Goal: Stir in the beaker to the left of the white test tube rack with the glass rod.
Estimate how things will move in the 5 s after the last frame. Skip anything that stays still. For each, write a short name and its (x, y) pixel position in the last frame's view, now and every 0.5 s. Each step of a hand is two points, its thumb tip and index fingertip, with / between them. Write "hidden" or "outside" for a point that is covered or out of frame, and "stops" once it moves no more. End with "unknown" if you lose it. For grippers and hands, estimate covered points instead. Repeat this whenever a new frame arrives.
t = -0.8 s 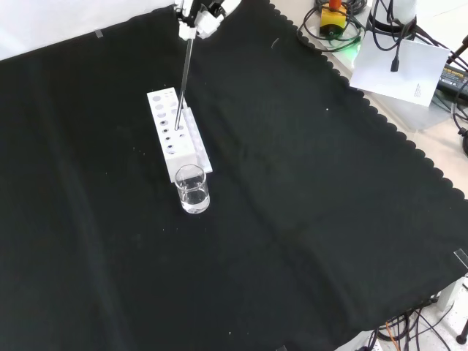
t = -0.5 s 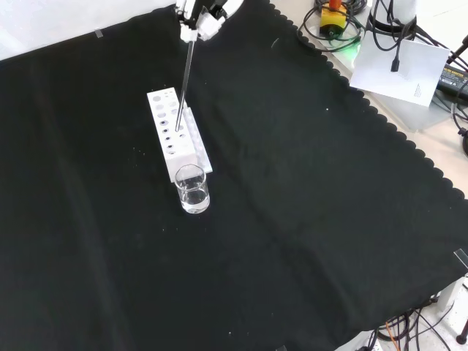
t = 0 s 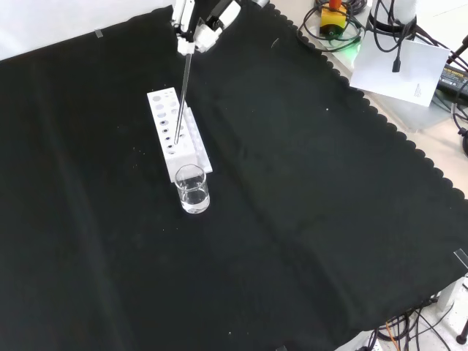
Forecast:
glass rod with white grip: (184, 94) (185, 106) (186, 119) (187, 133) (190, 149) (191, 162) (185, 163) (185, 157) (196, 162) (195, 167) (189, 159)
white robot hand: (197, 45)/(186, 42) (197, 59)/(186, 57) (197, 72)/(186, 71) (197, 87)/(187, 87) (200, 105)/(190, 106) (199, 120)/(189, 122) (191, 121)/(182, 123) (191, 116)/(181, 118) (204, 121)/(194, 122) (203, 127)/(193, 129) (195, 117)/(185, 120)

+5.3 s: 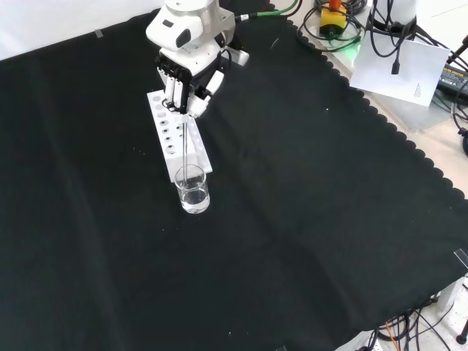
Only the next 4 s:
glass rod with white grip: (185, 154) (194, 161) (190, 167) (192, 161) (203, 162) (187, 165) (185, 156) (195, 161) (190, 166)
white robot hand: (190, 112)/(181, 114) (202, 120)/(192, 122) (197, 127)/(188, 129) (200, 120)/(190, 123) (214, 121)/(203, 124) (195, 124)/(186, 126) (192, 116)/(183, 118) (204, 121)/(195, 122) (199, 126)/(189, 128)

